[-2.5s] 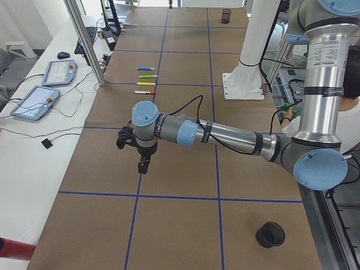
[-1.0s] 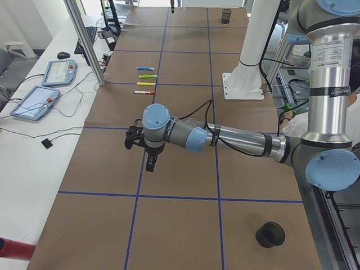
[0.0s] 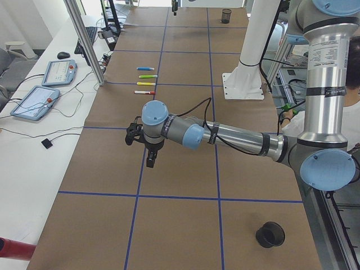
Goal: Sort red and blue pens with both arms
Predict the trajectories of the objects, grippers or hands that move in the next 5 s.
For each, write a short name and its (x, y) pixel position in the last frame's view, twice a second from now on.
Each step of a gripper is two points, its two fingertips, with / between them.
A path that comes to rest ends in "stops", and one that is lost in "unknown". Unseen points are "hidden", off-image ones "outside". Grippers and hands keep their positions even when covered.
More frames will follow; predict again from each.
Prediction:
robot's left gripper: (151, 165)/(156, 147) (151, 164)/(156, 146) (151, 163)/(156, 145) (151, 154)/(156, 137) (148, 125)/(152, 111) (145, 105)/(148, 93) (142, 95)/(145, 85) (139, 94)/(143, 85) (139, 94)/(142, 88) stops
robot's right gripper: (174, 16)/(172, 13) (174, 19)/(172, 16) (171, 26)/(170, 23) (169, 35)/(169, 31) (169, 35)/(169, 31) (165, 38)/(166, 35) (160, 43)/(162, 39) (156, 46)/(158, 41) (155, 48)/(156, 43) stops

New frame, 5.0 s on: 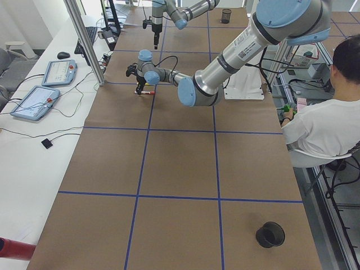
red and white pen: (145, 92) (144, 90) (143, 88) (143, 86) (152, 103) (161, 120) (179, 145) (204, 175) (229, 205) (244, 220) (250, 224)
robot's left gripper: (139, 95)/(141, 91) (140, 94)/(141, 92) (140, 94)/(141, 92) (139, 87)/(140, 86) (141, 89)/(142, 87) (154, 113)/(155, 111) (168, 151)/(168, 148) (187, 188)/(187, 184) (223, 213)/(222, 209) (241, 228)/(240, 224) (248, 230)/(247, 225)
robot's right gripper: (156, 50)/(157, 45) (156, 50)/(157, 45) (155, 52)/(156, 47) (153, 54)/(154, 48) (150, 55)/(151, 50) (146, 57)/(148, 51) (144, 57)/(146, 51) stops

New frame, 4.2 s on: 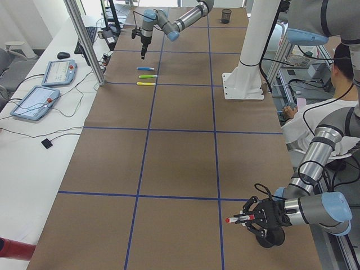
red and white pen: (240, 218) (246, 222) (253, 225) (257, 229) (259, 231) (260, 232) (261, 230) (266, 231) (271, 235) (271, 235) hidden
robot's left gripper: (235, 221)/(234, 217) (244, 230)/(243, 225) (251, 230)/(249, 225) (253, 231)/(251, 227) (254, 235)/(253, 231) (256, 236)/(254, 231) (259, 231)/(257, 227) (260, 231)/(258, 227) (265, 239)/(259, 219) (264, 242)/(257, 218) (254, 249)/(246, 222)

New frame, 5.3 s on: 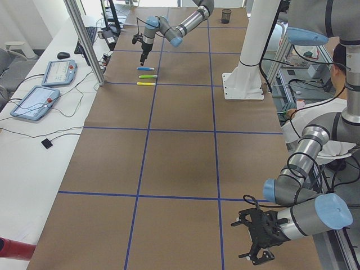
blue pen: (146, 69) (146, 69) (146, 69) (146, 69) (146, 69) (146, 69) (149, 62) (154, 49) (160, 36) (174, 21) (189, 6)
robot's left gripper: (238, 255)/(231, 226) (178, 221)/(178, 196) (159, 207)/(161, 182) (158, 206)/(160, 181) (157, 205)/(159, 180) (157, 204)/(159, 180) (153, 202)/(155, 178) (132, 181)/(135, 159) (113, 153)/(117, 135) (113, 141)/(116, 124) (114, 138)/(117, 122)
robot's right gripper: (142, 66)/(145, 60) (138, 69)/(142, 63) (137, 70)/(141, 65) (138, 70)/(141, 66) (140, 71)/(142, 67) (141, 71)/(142, 67) (140, 69)/(141, 68) (139, 57)/(139, 56) (152, 39)/(153, 38) (171, 15)/(171, 14) (185, 2)/(186, 1)

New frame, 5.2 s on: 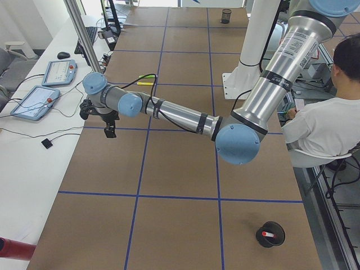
blue pen: (195, 0) hidden hidden hidden (220, 1) (220, 2) (221, 3) (221, 5) (222, 7) (224, 10) (225, 13)
robot's left gripper: (114, 137)/(117, 121) (115, 134)/(118, 118) (115, 133)/(118, 117) (115, 132)/(118, 116) (115, 131)/(118, 116) (115, 130)/(118, 114) (115, 129)/(118, 113) (116, 126)/(119, 110) (117, 124)/(120, 108) (117, 123)/(120, 107) (117, 121)/(120, 105)
robot's right gripper: outside outside outside outside outside (217, 0)/outside (217, 1)/(217, 1) (218, 3)/(218, 2) stops

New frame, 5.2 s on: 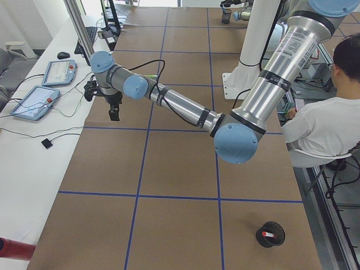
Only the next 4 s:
robot's left gripper: (117, 120)/(120, 105) (117, 120)/(120, 104) (117, 120)/(120, 104) (117, 120)/(120, 105) (118, 122)/(120, 106) (117, 125)/(120, 109) (112, 135)/(118, 120) (110, 152)/(118, 137) (119, 158)/(126, 142)
robot's right gripper: (219, 6)/(220, 4) (220, 6)/(222, 1) outside outside outside outside (156, 6)/(155, 2) (158, 11)/(157, 7) (161, 12)/(159, 7)

